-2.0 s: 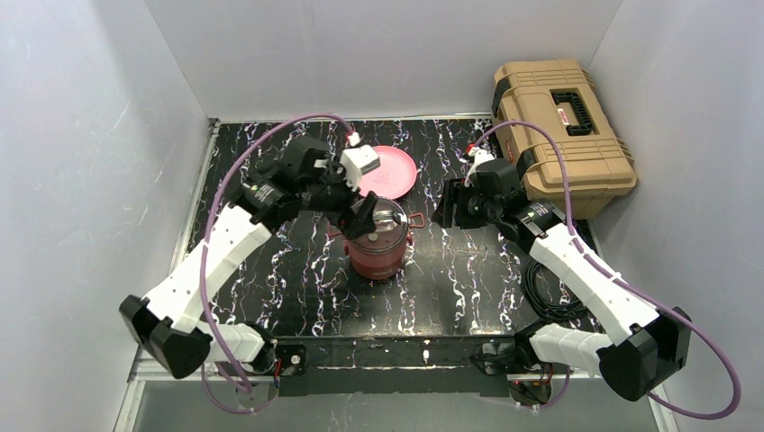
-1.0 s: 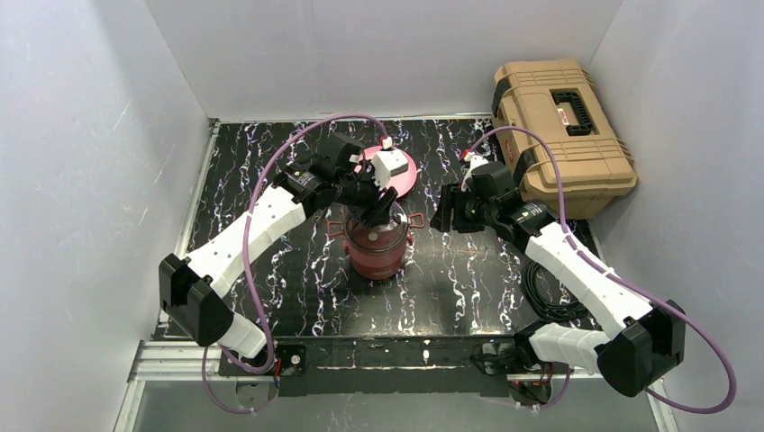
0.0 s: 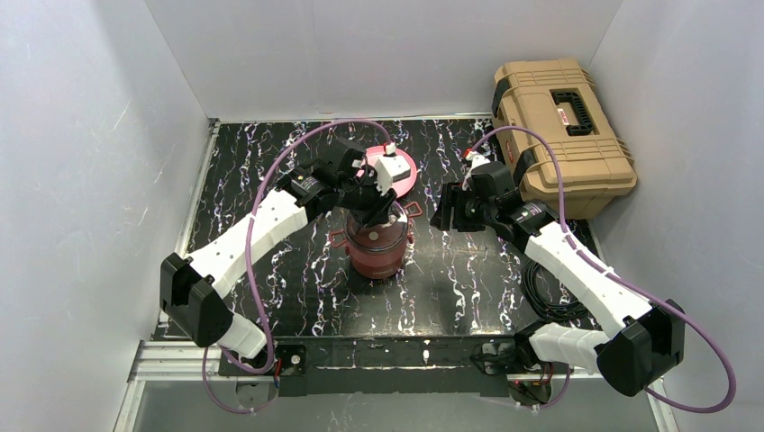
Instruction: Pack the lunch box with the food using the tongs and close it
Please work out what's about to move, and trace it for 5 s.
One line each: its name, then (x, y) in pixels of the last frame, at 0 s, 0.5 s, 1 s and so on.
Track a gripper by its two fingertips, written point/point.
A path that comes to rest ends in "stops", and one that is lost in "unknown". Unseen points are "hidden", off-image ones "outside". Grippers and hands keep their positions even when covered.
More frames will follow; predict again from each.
robot's left gripper: (381, 208)/(386, 218) (374, 201)/(387, 231) (326, 184)/(354, 212) (281, 191)/(318, 207) (275, 189)/(314, 204) (275, 189)/(314, 204) (284, 188)/(321, 199) (330, 207)/(364, 217) (342, 206)/(375, 215) (353, 214)/(379, 223) (355, 216)/(370, 226)
robot's right gripper: (431, 221)/(453, 221) (433, 218)/(454, 218) (423, 190)/(447, 190) (401, 190)/(427, 186) (409, 203)/(435, 197) (409, 206)/(435, 200) (413, 198)/(442, 190) (430, 206)/(458, 199) (427, 214)/(450, 208) (419, 219)/(439, 213) (416, 222)/(435, 214)

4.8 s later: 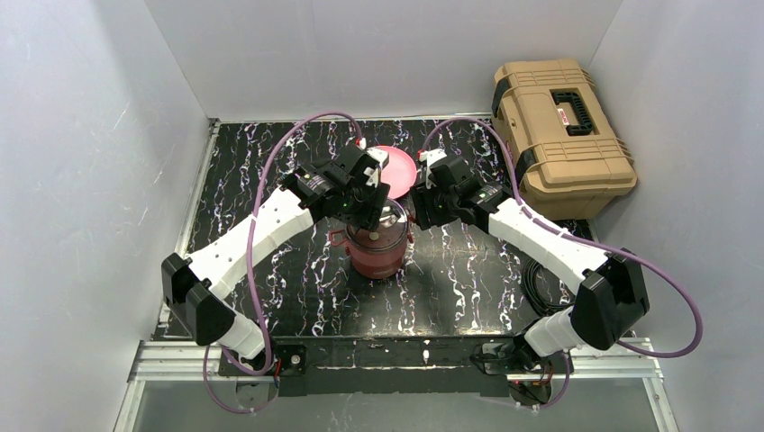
robot's left gripper: (355, 215)/(373, 224) (349, 211)/(371, 232) (312, 221)/(345, 244) (306, 232)/(340, 249) (306, 234)/(338, 251) (302, 228)/(335, 246) (302, 225)/(335, 243) (306, 216)/(339, 232) (343, 216)/(373, 231) (352, 204)/(384, 217) (354, 206)/(384, 219)
robot's right gripper: (415, 221)/(434, 214) (425, 221)/(448, 213) (439, 215)/(466, 208) (444, 216)/(473, 209) (444, 216)/(473, 209) (444, 218)/(474, 211) (445, 217)/(474, 210) (434, 219)/(462, 213) (423, 224)/(449, 218) stops

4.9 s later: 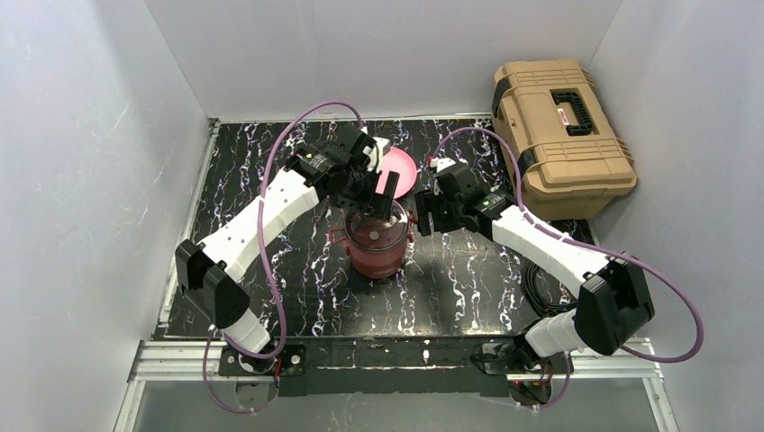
robot's left gripper: (354, 206)/(385, 219) (352, 203)/(378, 225) (339, 208)/(367, 233) (331, 219)/(362, 240) (325, 207)/(356, 230) (322, 203)/(352, 227) (325, 203)/(356, 225) (340, 204)/(375, 216) (342, 202)/(378, 213) (349, 201)/(384, 211) (352, 203)/(385, 214)
robot's right gripper: (419, 227)/(444, 221) (426, 228)/(451, 222) (430, 203)/(458, 197) (417, 196)/(444, 191) (419, 202)/(445, 197) (419, 202)/(445, 197) (422, 208)/(449, 203) (427, 227)/(452, 222) (427, 231)/(452, 226) stops

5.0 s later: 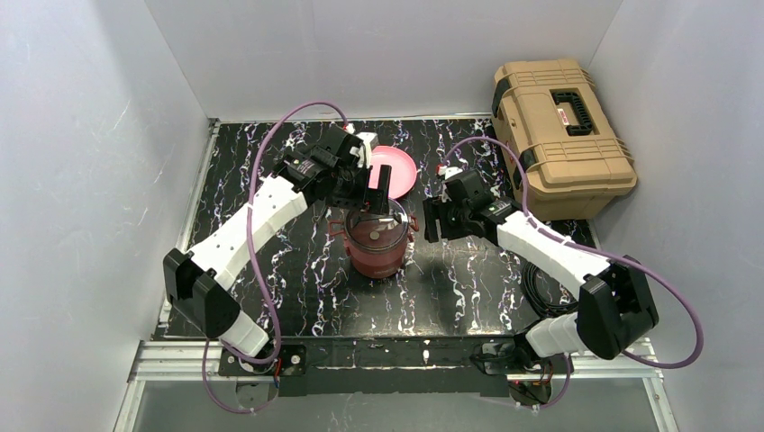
robot's left gripper: (352, 203)/(384, 214) (350, 204)/(383, 215) (349, 202)/(382, 214) (346, 200)/(380, 213) (345, 200)/(379, 214) (344, 200)/(379, 214) (344, 201)/(378, 214) (341, 209)/(373, 224) (339, 217)/(370, 232) stops
robot's right gripper: (425, 235)/(450, 230) (416, 226)/(437, 222) (413, 225)/(434, 221) (427, 230)/(453, 223) (415, 237)/(438, 226) (411, 229)/(433, 220) (411, 226)/(433, 217) (424, 224)/(450, 215) (422, 211)/(448, 202) (420, 213)/(444, 203) (410, 220)/(432, 208)

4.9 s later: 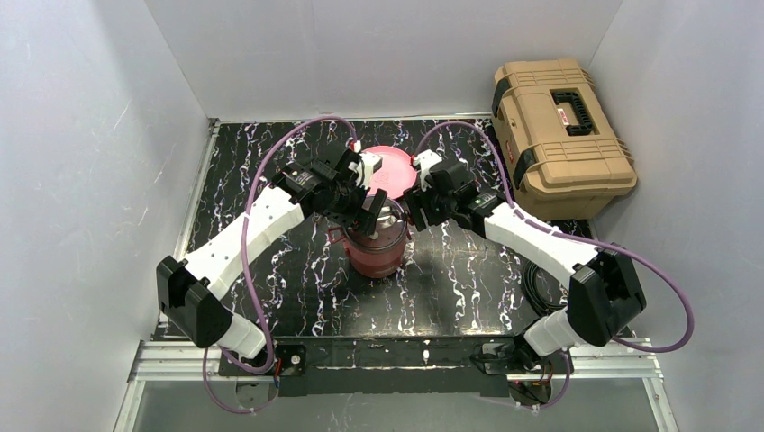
robot's left gripper: (342, 214)/(370, 232) (344, 214)/(367, 230) (343, 215)/(364, 230) (344, 217)/(363, 230) (354, 217)/(368, 228) stops
robot's right gripper: (411, 219)/(433, 207) (406, 216)/(426, 207) (405, 221)/(425, 216) (405, 226)/(424, 223) (405, 225)/(424, 223) (403, 225)/(423, 223) (400, 223)/(419, 220) (396, 221)/(415, 218) (420, 226)/(436, 226) (416, 209)/(425, 213) (405, 212)/(410, 215)

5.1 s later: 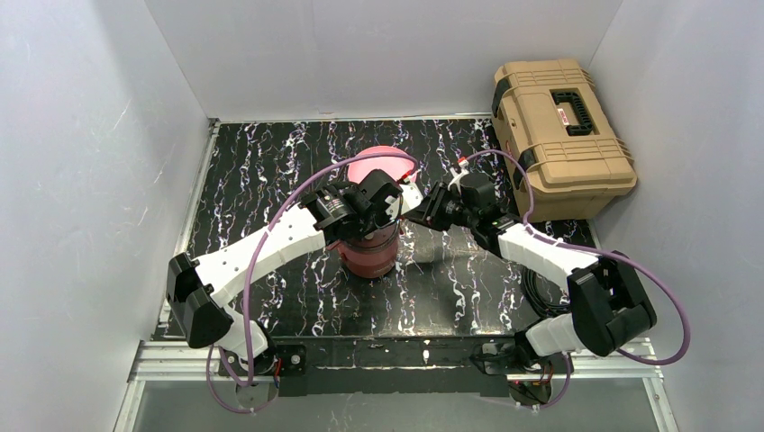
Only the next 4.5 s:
robot's left gripper: (359, 214)/(363, 223) (359, 214)/(363, 222) (360, 214)/(363, 222) (360, 214)/(363, 222) (358, 213)/(362, 221) (357, 212)/(360, 221) (356, 213)/(359, 221) (356, 211)/(359, 220) (366, 194)/(384, 224) (330, 199)/(362, 225)
robot's right gripper: (403, 213)/(409, 217) (400, 218)/(405, 220) (395, 217)/(395, 216) (392, 217)/(392, 217) (390, 216)/(390, 216) (389, 215)/(389, 215) (386, 215)/(386, 215) (394, 224)/(397, 224) (411, 228)/(426, 226) (405, 224)/(433, 219)

